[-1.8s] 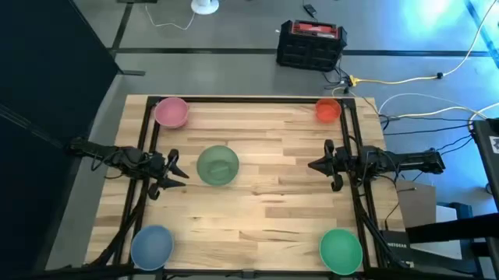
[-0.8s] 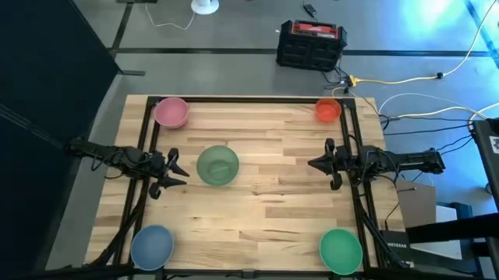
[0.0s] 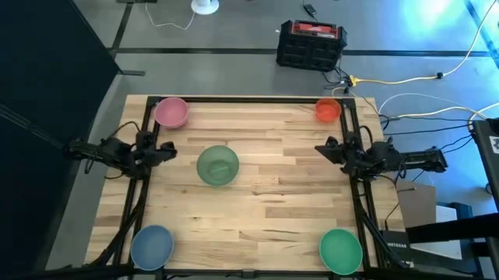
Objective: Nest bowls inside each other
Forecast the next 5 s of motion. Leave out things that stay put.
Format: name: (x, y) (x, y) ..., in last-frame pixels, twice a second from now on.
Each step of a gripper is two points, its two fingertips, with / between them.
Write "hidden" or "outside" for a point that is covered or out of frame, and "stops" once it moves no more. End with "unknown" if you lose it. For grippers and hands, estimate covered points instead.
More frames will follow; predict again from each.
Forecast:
bright green bowl: (341, 251) (341, 251) (341, 251) (341, 251) (341, 251) (341, 251) (341, 251) (343, 247) (301, 218) (254, 187) (240, 178)
robot's left gripper: (177, 154)/(171, 156) (171, 144)/(165, 145) (171, 144)/(165, 146) (174, 148)/(168, 149) (178, 148)/(170, 152) (180, 151)/(172, 154) (186, 155)/(179, 159) (186, 156)/(180, 158) (186, 158)/(179, 160) (181, 173)/(173, 174) (174, 185)/(165, 187)
robot's right gripper: (315, 146)/(315, 146) (305, 123)/(305, 120) (279, 120)/(281, 113) (285, 161)/(287, 154) (326, 217)/(330, 208) (345, 236)/(351, 229) (347, 236)/(349, 226) (345, 231)/(346, 226) (315, 224)/(315, 224) (257, 166)/(257, 166) (235, 147)/(235, 147)

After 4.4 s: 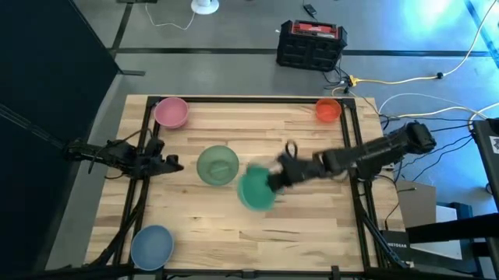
bright green bowl: (257, 189) (243, 180) (229, 170) (218, 162) stops
robot's left gripper: (182, 170)/(174, 171) (175, 184)/(165, 185) (173, 189)/(163, 191) (173, 191)/(164, 193) (173, 191)/(164, 193) (173, 191)/(164, 193) (184, 174)/(177, 176) (186, 135)/(185, 138) (183, 105)/(191, 109) (180, 106)/(188, 110) (180, 116)/(187, 120)
robot's right gripper: (265, 184)/(265, 184) (239, 145)/(239, 145) (228, 153)/(228, 153) (230, 155)/(230, 155) (229, 154)/(231, 153) (228, 156)/(232, 153) (221, 151)/(230, 145) (231, 124)/(241, 116) (256, 114)/(263, 103) (279, 96)/(286, 85) (299, 105)/(308, 97)

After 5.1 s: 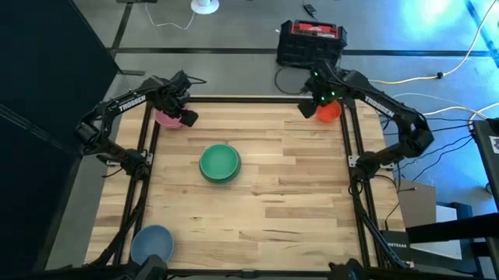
pink bowl: (172, 113) (171, 114) (171, 115) (167, 121) (178, 126) (196, 138) (212, 150) (216, 151) (217, 155) (218, 159) (217, 160)
robot's left gripper: (179, 119)/(187, 123) (176, 124)/(183, 128) (175, 128)/(181, 131) (180, 130)/(180, 131) (182, 134)/(182, 134) (201, 154)/(201, 154) (212, 165)/(212, 165) (215, 167)/(215, 167) (218, 172)/(218, 172) (213, 173)/(213, 174) (211, 172)/(210, 175)
robot's right gripper: (303, 109)/(312, 102) (304, 126)/(312, 120) (300, 134)/(308, 127) (299, 135)/(307, 128) (296, 133)/(303, 126) (303, 123)/(313, 118) (315, 120)/(325, 116) stops

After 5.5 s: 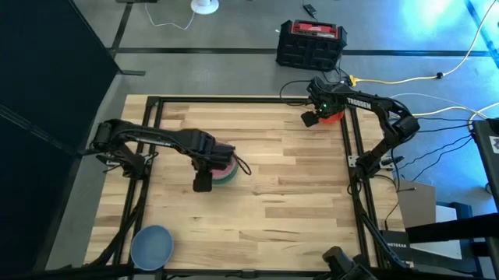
blue bowl: (152, 247) (152, 247) (152, 247) (152, 247) (151, 249) (152, 250) (166, 238) (179, 226) (194, 201) (208, 175) (216, 160)
robot's left gripper: (206, 172)/(206, 179) (176, 191)/(175, 198) (156, 226)/(155, 235) (160, 227)/(160, 240) (161, 227)/(161, 240) (162, 226)/(162, 234) (164, 228)/(164, 228) (174, 206)/(174, 206) (188, 162)/(188, 162) (200, 152)/(200, 152) (207, 151)/(207, 151)

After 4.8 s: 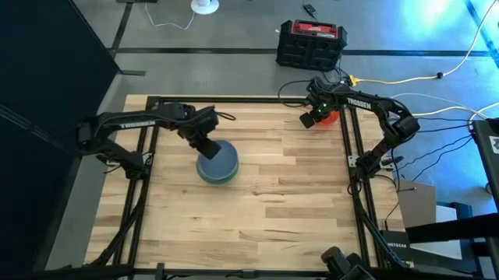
small red bowl: (326, 114) (318, 118) (296, 120) (283, 120) (276, 119) (275, 120) (275, 120) (271, 123) (252, 135) (231, 141) (224, 152)
robot's left gripper: (207, 150)/(207, 150) (205, 149)/(205, 149) (203, 145)/(203, 145) (203, 151)/(203, 151) (207, 150)/(207, 150) (206, 150)/(206, 150) (207, 152)/(207, 152) (214, 146)/(216, 149) (213, 130)/(216, 135) (160, 113)/(160, 119) (120, 125)/(118, 132)
robot's right gripper: (315, 119)/(315, 119) (306, 124)/(306, 124) (290, 127)/(290, 127) (277, 127)/(277, 127) (274, 132)/(274, 132) (273, 132)/(273, 132) (272, 132)/(272, 132) (268, 137)/(268, 137) (254, 149)/(254, 149) (230, 155)/(230, 155) (223, 163)/(223, 163)

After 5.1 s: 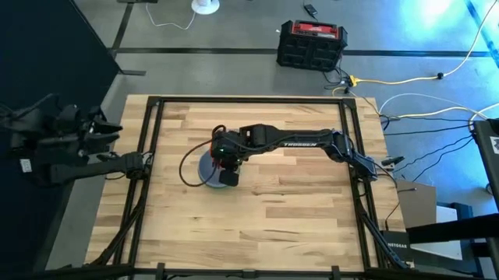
small red bowl: (222, 154) (218, 166) stops
robot's left gripper: (123, 128)/(120, 135) (141, 141)/(138, 147) (153, 148)/(149, 153) (152, 149)/(149, 155) (153, 151)/(150, 156) (158, 153)/(155, 158) (168, 158)/(166, 163) (171, 160)/(168, 165) (171, 161)/(169, 166) (180, 158)/(178, 163) (186, 155)/(187, 158)
robot's right gripper: (221, 166)/(221, 166) (219, 178)/(219, 178) (218, 180)/(218, 180) (218, 177)/(218, 176) (219, 180)/(219, 172) (211, 171)/(213, 160) (202, 152)/(206, 141) (202, 139)/(205, 129) (225, 120)/(229, 111) (261, 115)/(263, 112) (279, 117)/(279, 116)

